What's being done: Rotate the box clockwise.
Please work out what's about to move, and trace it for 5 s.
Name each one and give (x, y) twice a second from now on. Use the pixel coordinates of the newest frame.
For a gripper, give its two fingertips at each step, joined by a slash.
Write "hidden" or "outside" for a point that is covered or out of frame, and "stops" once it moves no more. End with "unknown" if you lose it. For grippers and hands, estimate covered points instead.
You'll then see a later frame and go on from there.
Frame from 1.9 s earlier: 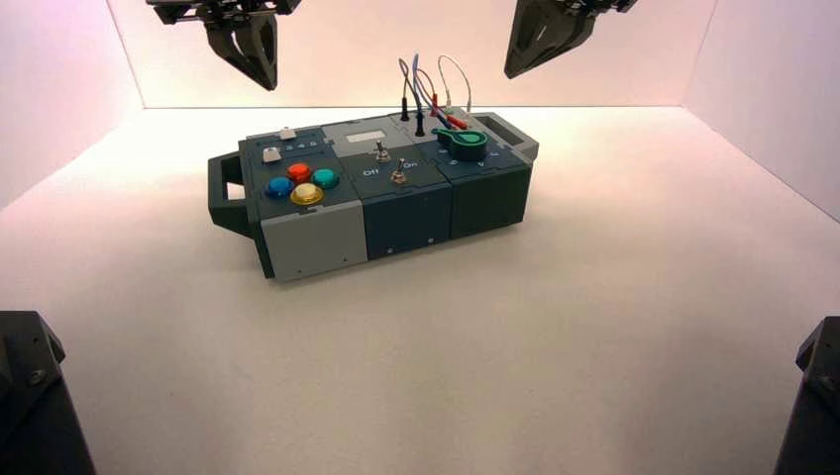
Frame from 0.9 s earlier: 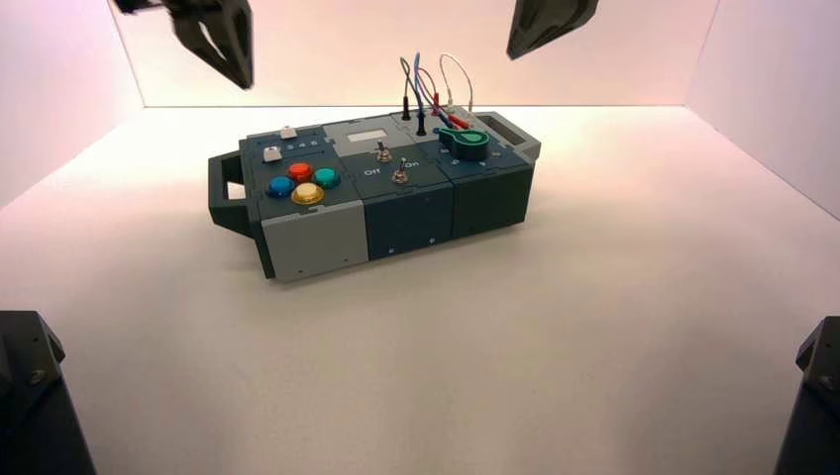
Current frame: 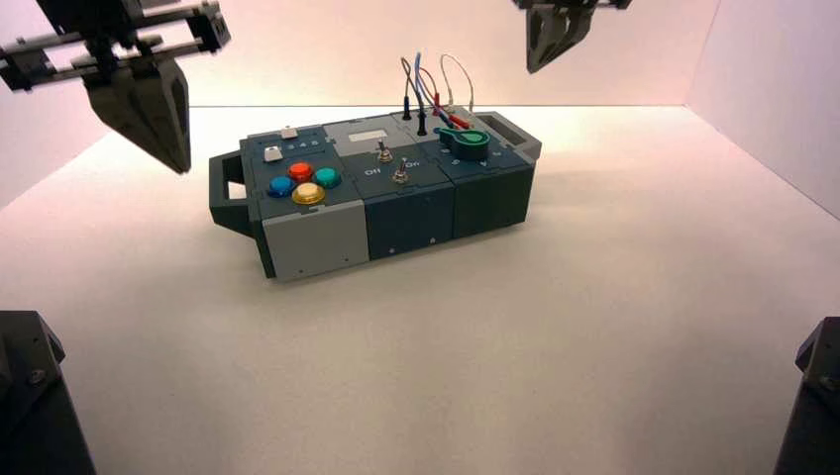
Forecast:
control box with buttons and wires: (379, 188) (379, 188) (379, 188) (379, 188) (379, 188) (389, 182) (400, 177) (410, 174) (416, 174) (421, 174) (425, 175)
robot's left gripper: (175, 173)/(175, 173) (209, 205)/(209, 205) (218, 236)/(218, 236) (231, 228)/(231, 228) (238, 233)/(238, 233) (247, 233)/(247, 233) (256, 217)/(257, 217) (262, 206)/(262, 206) (271, 193)/(271, 193) (282, 178)/(282, 178) (295, 159)/(295, 159)
robot's right gripper: (535, 64)/(536, 64) (514, 74)/(514, 74) (499, 81)/(499, 81) (472, 95)/(472, 95) (476, 107)/(476, 107) (486, 111)/(486, 111) (506, 116)/(506, 116) (521, 123)/(521, 123) (535, 130)/(536, 130) (551, 140)/(551, 140) (564, 152)/(564, 152)

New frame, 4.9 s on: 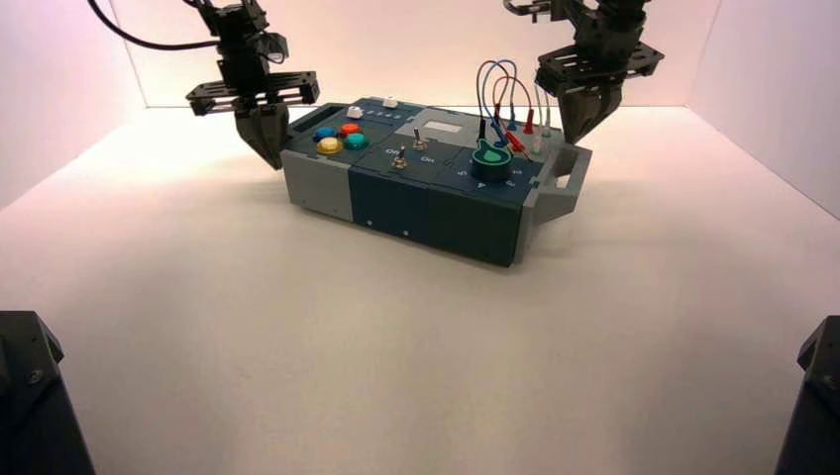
control box with buttons and wires: (425, 175) (424, 177) (423, 180) (412, 182) (403, 183) stops
robot's left gripper: (292, 163)/(293, 163) (303, 150)/(303, 150) (305, 143)/(305, 143) (308, 133)/(309, 133) (316, 123)/(316, 123) (318, 119)/(318, 119) (314, 107)/(315, 107) (322, 106)/(322, 106) (302, 81)/(303, 81) (282, 88)/(282, 88) (287, 113)/(288, 113)
robot's right gripper: (561, 150)/(561, 149) (573, 167)/(574, 167) (562, 182)/(562, 182) (543, 193)/(543, 193) (519, 208)/(520, 208) (511, 214)/(511, 213) (506, 214)/(506, 214) (501, 197)/(502, 197) (521, 185)/(522, 185) (548, 193)/(549, 193) (540, 199)/(541, 199)

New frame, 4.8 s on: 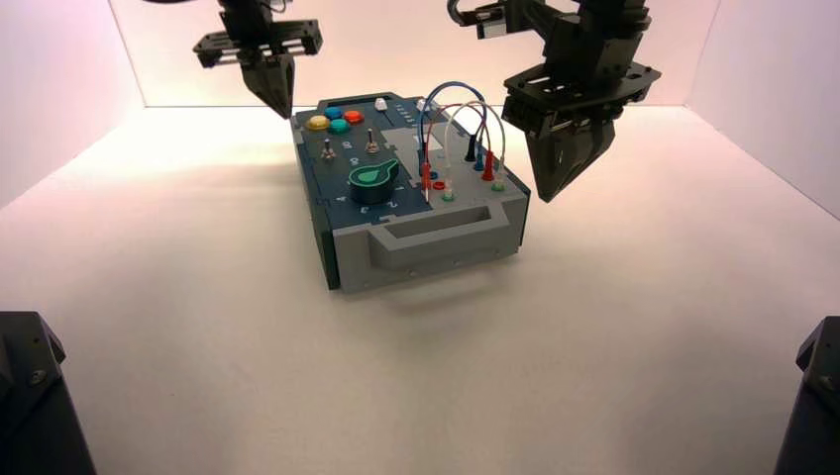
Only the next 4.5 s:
robot's left gripper: (286, 111)/(286, 110) (287, 115)/(287, 114) (281, 127)/(281, 127) (283, 123)/(283, 123) (287, 122)/(287, 122) (300, 116)/(300, 116) (298, 99)/(298, 99) (274, 88)/(274, 88) (250, 95)/(251, 95) (246, 84)/(247, 84)
robot's right gripper: (545, 198)/(546, 197) (550, 189)/(551, 189) (540, 182)/(541, 182) (528, 185)/(528, 185) (524, 192)/(524, 192) (507, 200)/(508, 200) (520, 190)/(521, 190) (528, 167)/(529, 167) (542, 137)/(542, 136) (535, 110)/(536, 110)

